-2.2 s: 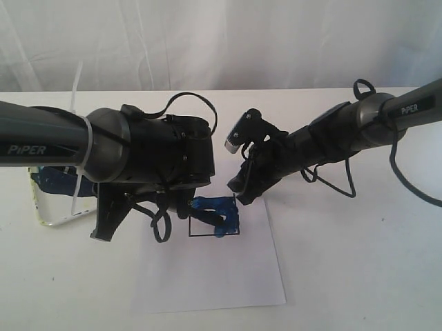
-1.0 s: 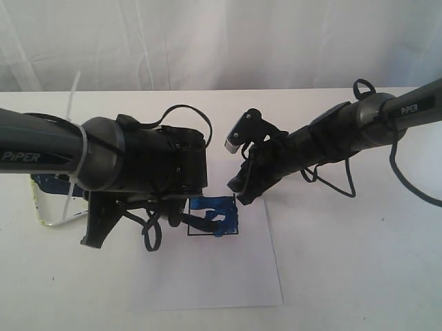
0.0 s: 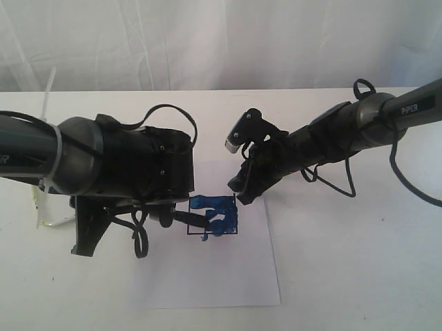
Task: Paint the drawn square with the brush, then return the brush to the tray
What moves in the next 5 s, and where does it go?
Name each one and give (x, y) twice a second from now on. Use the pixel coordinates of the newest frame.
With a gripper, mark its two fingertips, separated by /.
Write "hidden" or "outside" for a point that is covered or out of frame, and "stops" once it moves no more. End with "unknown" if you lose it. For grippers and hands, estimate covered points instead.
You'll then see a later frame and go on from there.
black paintbrush: (108, 203) (109, 205) (109, 203) (102, 201) (101, 209) (103, 214) stops
robot's left gripper: (81, 186)/(78, 198) (82, 191)/(80, 203) (82, 187)/(79, 200) (71, 187)/(68, 200) (72, 198)/(70, 211) (73, 205)/(71, 218) stops

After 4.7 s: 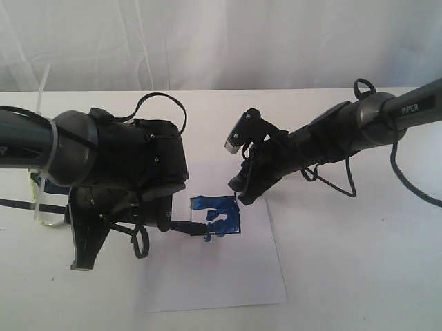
black paintbrush: (103, 216) (103, 216) (103, 216) (103, 216) (103, 214) (102, 210) (102, 209) (97, 212) (93, 210) (98, 204) (108, 204)
robot's left gripper: (73, 207)/(71, 220) (73, 207)/(71, 220) (73, 207)/(71, 220) (73, 207)/(71, 220) (73, 207)/(71, 219) (73, 198)/(71, 211) (73, 199)/(71, 212) (66, 209)/(64, 222) (59, 197)/(59, 210) (72, 194)/(72, 207) (84, 199)/(84, 212)

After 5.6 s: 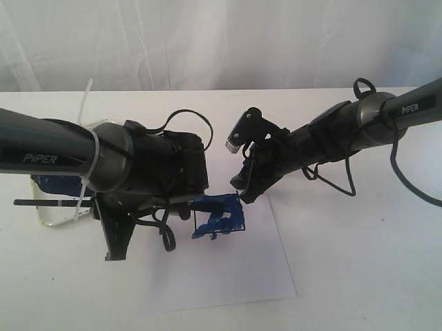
black paintbrush: (119, 205) (122, 198) (125, 192) (122, 195) (120, 198) (116, 195) (112, 189) (109, 183) (108, 190) (110, 195) (115, 198)
white paper with drawn square: (213, 230) (211, 228) (208, 226) (203, 223) (198, 221) (196, 221) (197, 221) (197, 221) (196, 221) (198, 221) (218, 228)
robot's left gripper: (97, 198)/(97, 210) (101, 200)/(101, 212) (103, 183)/(102, 195) (103, 198)/(103, 210) (97, 195)/(96, 207) (97, 182)/(96, 194) (87, 190)/(88, 201) (87, 173)/(87, 185) (86, 184)/(87, 195) (87, 188)/(87, 199) (95, 191)/(93, 203)

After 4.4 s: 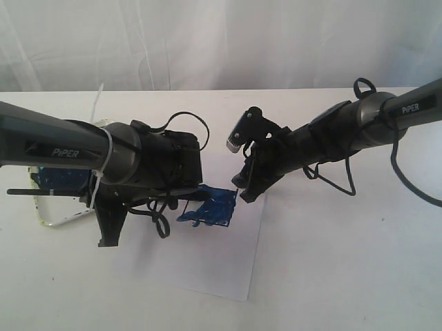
black paintbrush: (109, 194) (113, 198) (127, 201) (141, 203) (138, 205) (135, 207) (131, 207) (125, 203) stops
white paper with drawn square: (194, 219) (215, 228) (230, 229) (245, 230) (245, 230) (245, 230) (244, 230) (244, 230) (247, 229) stops
robot's left gripper: (87, 187)/(88, 199) (90, 190)/(88, 201) (106, 194)/(103, 205) (115, 187)/(112, 199) (101, 196)/(99, 208) (102, 186)/(100, 198) (104, 192)/(102, 204) (97, 188)/(95, 200) (102, 194)/(100, 206) (104, 176)/(103, 188) (100, 184)/(98, 196)

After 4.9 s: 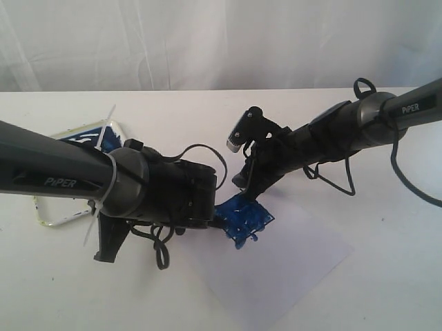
black paintbrush: (127, 207) (126, 201) (129, 206) (128, 206) (137, 205) (144, 204) (146, 205) (150, 206) stops
white paper with drawn square: (248, 229) (248, 229) (248, 229) (245, 229) (253, 227) (259, 226) (260, 225) (261, 225) (261, 224) (256, 226) (253, 227)
robot's left gripper: (98, 190)/(96, 202) (100, 185)/(98, 197) (103, 194)/(101, 206) (99, 195)/(97, 207) (111, 193)/(109, 205) (116, 182)/(114, 194) (121, 192)/(119, 204) (127, 186)/(124, 197) (142, 175)/(139, 186) (137, 180)/(133, 191) (132, 179)/(129, 190)

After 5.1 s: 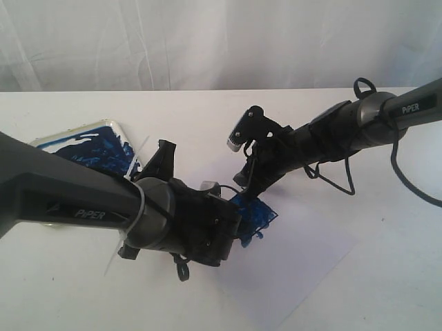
black paintbrush: (149, 208) (146, 205) (128, 196) (51, 177) (29, 179) (31, 183) (37, 183) (40, 185) stops
robot's left gripper: (131, 180)/(129, 191) (129, 172)/(125, 184) (110, 167)/(107, 179) (15, 148)/(15, 161) outside outside (7, 169)/(5, 179) (7, 170)/(6, 180) (13, 176)/(13, 186) (19, 175)/(18, 194) outside

